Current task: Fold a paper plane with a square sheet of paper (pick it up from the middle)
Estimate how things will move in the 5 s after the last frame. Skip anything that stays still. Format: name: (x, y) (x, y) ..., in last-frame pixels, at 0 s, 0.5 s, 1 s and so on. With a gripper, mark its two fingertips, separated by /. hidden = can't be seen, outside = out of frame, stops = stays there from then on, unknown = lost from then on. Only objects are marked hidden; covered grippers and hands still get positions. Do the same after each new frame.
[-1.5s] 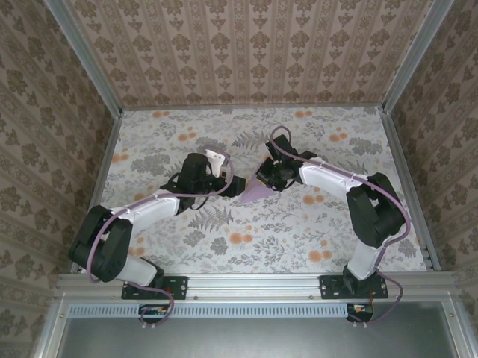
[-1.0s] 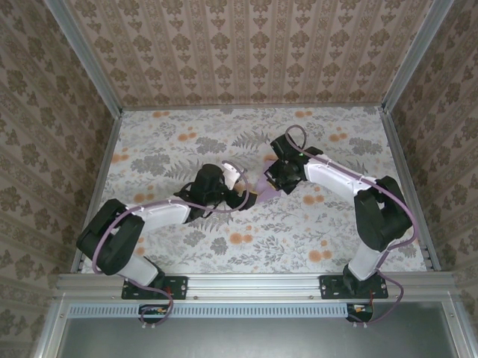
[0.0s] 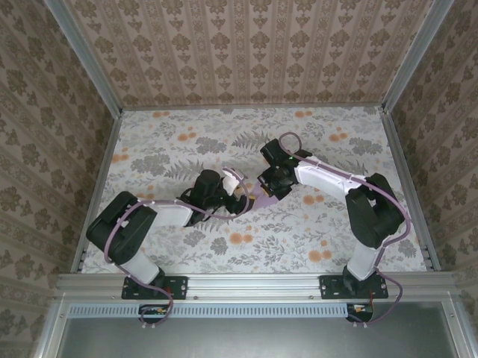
robot's left gripper: (241, 186)/(254, 198) (248, 194)/(256, 203) (252, 195)/(256, 200) (252, 197)/(253, 198) (253, 196)/(254, 197) (255, 194)/(256, 194) (253, 198)/(254, 198) (252, 198)/(254, 197) (242, 191)/(249, 190) (250, 193)/(254, 193) (252, 196)/(255, 196)
robot's right gripper: (266, 191)/(266, 192) (263, 192)/(264, 194) (261, 191)/(263, 194) (263, 173)/(275, 186) (263, 180)/(272, 188) (259, 183)/(268, 189) (259, 188)/(268, 194) stops

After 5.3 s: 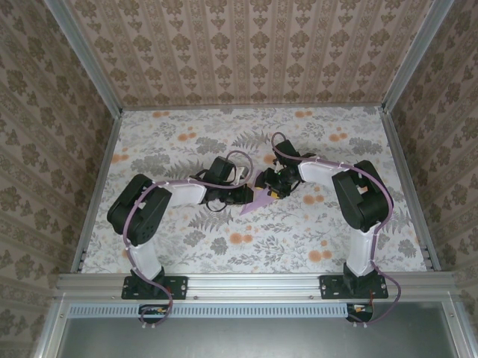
robot's right gripper: (258, 189)/(270, 195) (260, 190)/(270, 195) (262, 191)/(270, 196) (261, 192)/(270, 196) (260, 192)/(270, 197) (260, 192)/(270, 197) (259, 191)/(270, 196) (260, 185)/(270, 190) (254, 191)/(254, 191) (255, 194)/(255, 194) (273, 184)/(273, 184)

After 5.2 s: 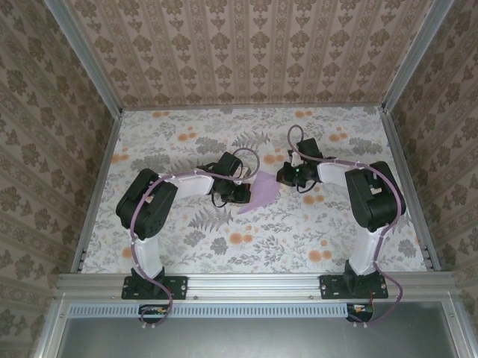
robot's left gripper: (247, 201)/(247, 201) (247, 201)/(247, 201) (247, 201)/(247, 201) (247, 201)/(247, 201) (247, 200)/(247, 200) (250, 195)/(251, 194) (254, 205)/(255, 205) (250, 209)/(251, 208) (245, 209)/(246, 208) (241, 213)/(242, 213) (248, 201)/(248, 200)
robot's right gripper: (276, 180)/(276, 180) (258, 190)/(258, 191) (284, 172)/(284, 172) (261, 186)/(261, 186) (261, 191)/(261, 191) stops

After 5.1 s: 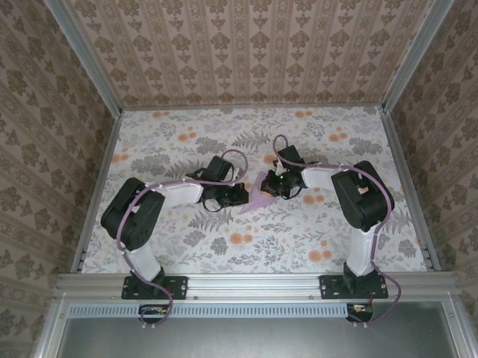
robot's right gripper: (262, 192)/(263, 192) (261, 191)/(262, 191) (250, 194)/(251, 194) (250, 200)/(250, 200) (249, 200)/(250, 200) (249, 200)/(250, 200) (264, 185)/(264, 185) (275, 171)/(275, 171) (251, 197)/(251, 197) (257, 193)/(257, 193) (282, 169)/(283, 170)

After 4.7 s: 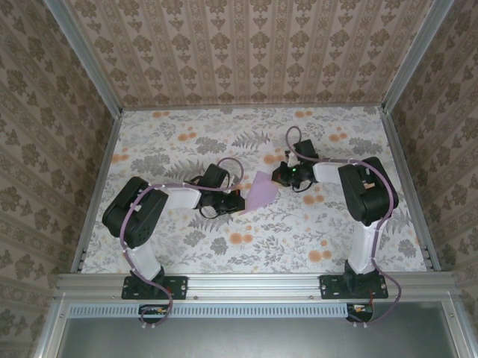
purple folded paper: (262, 191) (262, 190) (261, 190) (260, 190) (259, 190) (252, 178) (243, 169) (239, 169) (229, 172) (202, 171) (197, 173)
robot's left gripper: (243, 209)/(244, 209) (242, 198)/(248, 196) (211, 174)/(231, 170) (192, 187)/(212, 179) (198, 189)/(216, 180) (209, 191)/(222, 181) (224, 187)/(233, 176) (230, 176)/(233, 171) (226, 177)/(226, 176) (192, 175)/(193, 175) (194, 180)/(200, 181)
robot's right gripper: (272, 180)/(272, 180) (280, 165)/(288, 171) (265, 184)/(275, 191) (258, 184)/(265, 189) (252, 188)/(256, 192) (250, 177)/(251, 177) (237, 164)/(238, 165) (235, 168)/(235, 169) (238, 167)/(242, 174) (261, 171)/(273, 178) (267, 176)/(281, 183)

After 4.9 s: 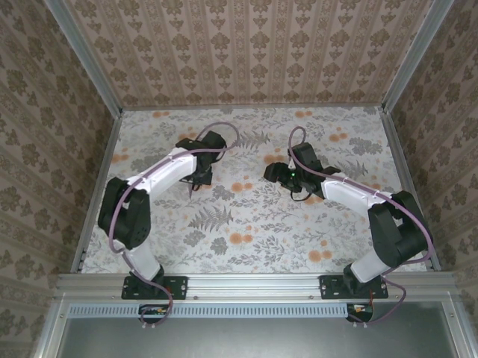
purple folded paper: (195, 172) (203, 178) (211, 183) (221, 188) (237, 190) (246, 191) stops
robot's left gripper: (190, 179)/(193, 179) (204, 179)/(222, 177) (168, 188)/(190, 176) (168, 190)/(189, 177) (174, 189)/(194, 176) (193, 191)/(214, 181) (206, 193)/(224, 183) (215, 197)/(231, 187) (226, 201)/(235, 195) (231, 200)/(237, 195) (234, 197)/(239, 192)
robot's right gripper: (266, 175)/(280, 181) (261, 185)/(274, 190) (209, 195)/(217, 195) (212, 199)/(220, 199) (244, 212)/(254, 209) (246, 198)/(255, 199) (246, 198)/(253, 200) (247, 194)/(253, 196) stops

